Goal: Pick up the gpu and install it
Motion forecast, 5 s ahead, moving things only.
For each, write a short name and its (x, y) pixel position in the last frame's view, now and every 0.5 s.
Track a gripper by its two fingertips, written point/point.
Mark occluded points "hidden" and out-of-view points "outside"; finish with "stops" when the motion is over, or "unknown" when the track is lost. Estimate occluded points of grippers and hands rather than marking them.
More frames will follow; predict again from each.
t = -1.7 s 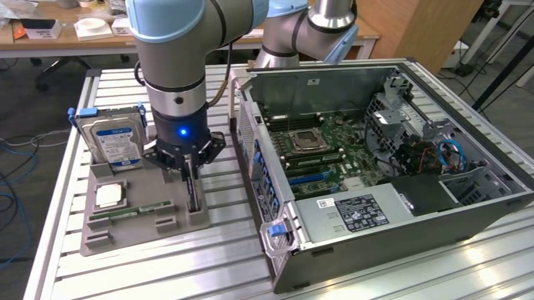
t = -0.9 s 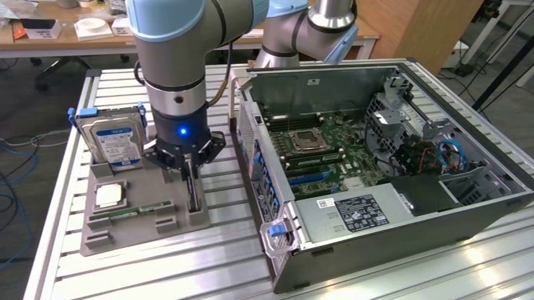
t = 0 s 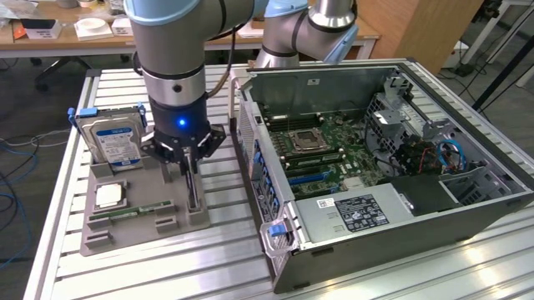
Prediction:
black graphics card: (190, 175) (189, 171) (189, 169) (188, 166) (188, 163) (187, 160) (187, 156) (186, 153) stops
gripper: (193, 171)/(184, 172) (193, 168)/(183, 169) (192, 165)/(183, 166) (192, 162)/(182, 163) (191, 159)/(182, 160) (191, 156)/(181, 157) (191, 153)/(181, 154) (190, 150)/(180, 151) stops

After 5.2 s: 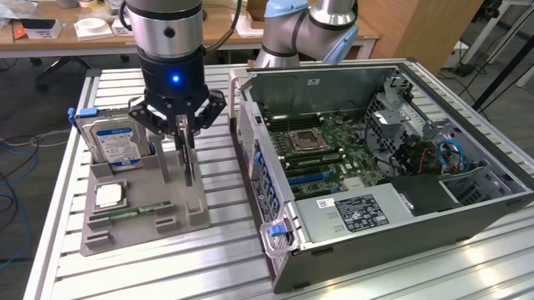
black graphics card: (185, 149) (185, 149) (184, 148) (184, 144) (183, 140) (183, 135) (182, 129) (182, 124) (181, 119) (180, 114) (179, 109)
gripper: (190, 145)/(179, 147) (190, 145)/(179, 147) (189, 144)/(179, 146) (188, 141)/(178, 142) (188, 137)/(178, 139) (187, 132)/(177, 133) (186, 126)/(176, 127) (186, 123)/(175, 124) (185, 118)/(174, 119) (185, 112)/(173, 114) (184, 108)/(172, 109)

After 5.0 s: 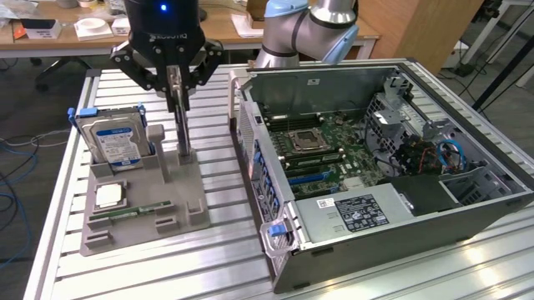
black graphics card: (179, 109) (180, 107) (180, 105) (181, 103) (182, 102) (185, 102) (189, 102) (194, 101) (198, 101) (202, 101) (207, 100)
gripper: (184, 108)/(172, 109) (183, 102)/(172, 103) (183, 100)/(171, 101) (184, 100)/(172, 101) (187, 100)/(175, 101) (190, 100)/(178, 101) (193, 100)/(182, 101) (197, 99)/(186, 100) (201, 99)/(189, 100) (205, 99)/(194, 100) (210, 98)/(198, 99)

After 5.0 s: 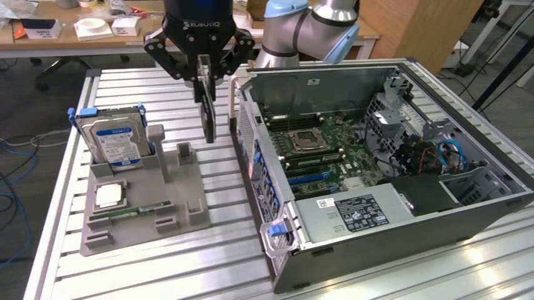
black graphics card: (207, 100) (208, 99) (209, 99) (209, 98) (210, 97) (213, 96) (215, 95) (221, 95) (227, 94) stops
gripper: (210, 98)/(198, 99) (211, 98)/(200, 99) (212, 98)/(200, 99) (212, 97)/(201, 98) (213, 96)/(201, 97) (213, 94)/(201, 95) (218, 93)/(207, 94) (225, 93)/(214, 94) (229, 93)/(218, 93) stops

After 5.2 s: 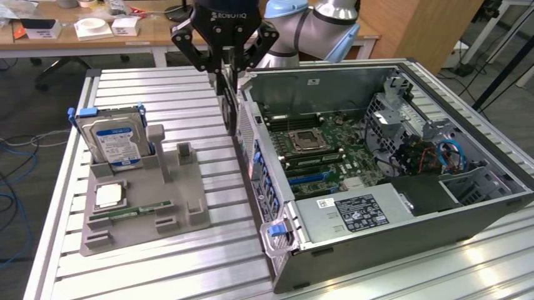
black graphics card: (229, 92) (234, 92) (237, 92) (240, 92) (243, 91) (245, 91) (248, 91) (249, 91) stops
gripper: (231, 91)/(220, 92) (234, 91)/(223, 92) (238, 90)/(227, 91) (241, 90)/(230, 91) (243, 90)/(233, 91) (246, 90)/(235, 91) (248, 90)/(237, 91) (249, 90)/(239, 90) stops

